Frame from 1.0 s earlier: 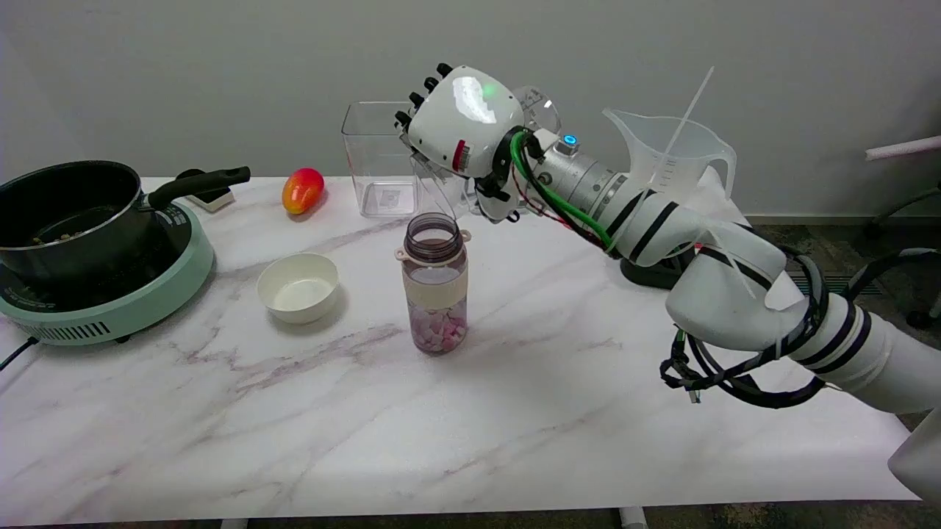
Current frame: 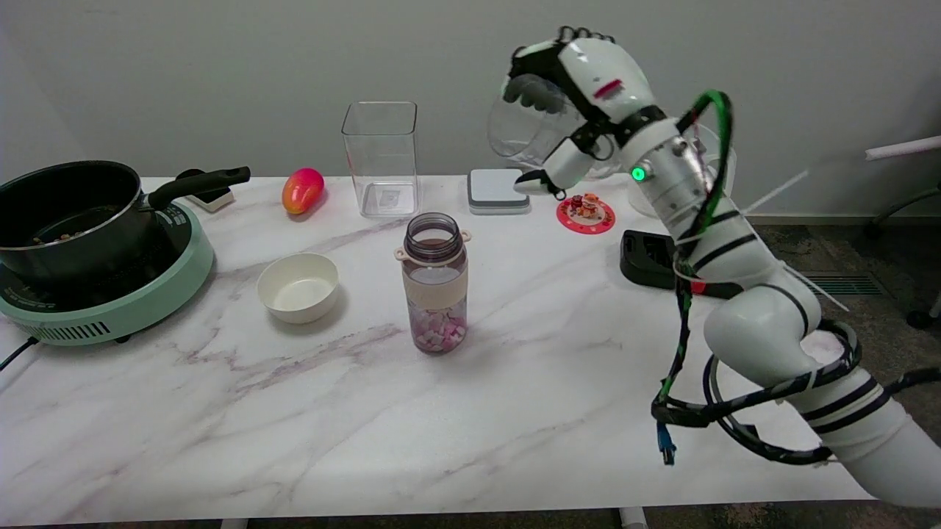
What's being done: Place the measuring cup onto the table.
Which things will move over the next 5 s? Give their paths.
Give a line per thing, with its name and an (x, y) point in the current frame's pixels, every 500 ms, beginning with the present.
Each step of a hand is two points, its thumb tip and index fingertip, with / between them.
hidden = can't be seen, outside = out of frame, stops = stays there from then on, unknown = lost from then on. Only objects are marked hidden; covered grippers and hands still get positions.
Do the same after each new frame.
clear measuring cup: (540, 128) (556, 159) (572, 191) (572, 213) (554, 222) (553, 236) (554, 247) (553, 251) (553, 256) (542, 261) (541, 260)
five-fingered robot hand: (518, 185)/(507, 91) (529, 203)/(528, 120) (540, 220)/(548, 149) (538, 234)/(550, 169) (523, 243)/(534, 178) (520, 254)/(533, 188) (523, 260)/(535, 195) (526, 258)/(536, 195) (534, 264)/(537, 193) (537, 275)/(545, 176) (550, 274)/(561, 172)

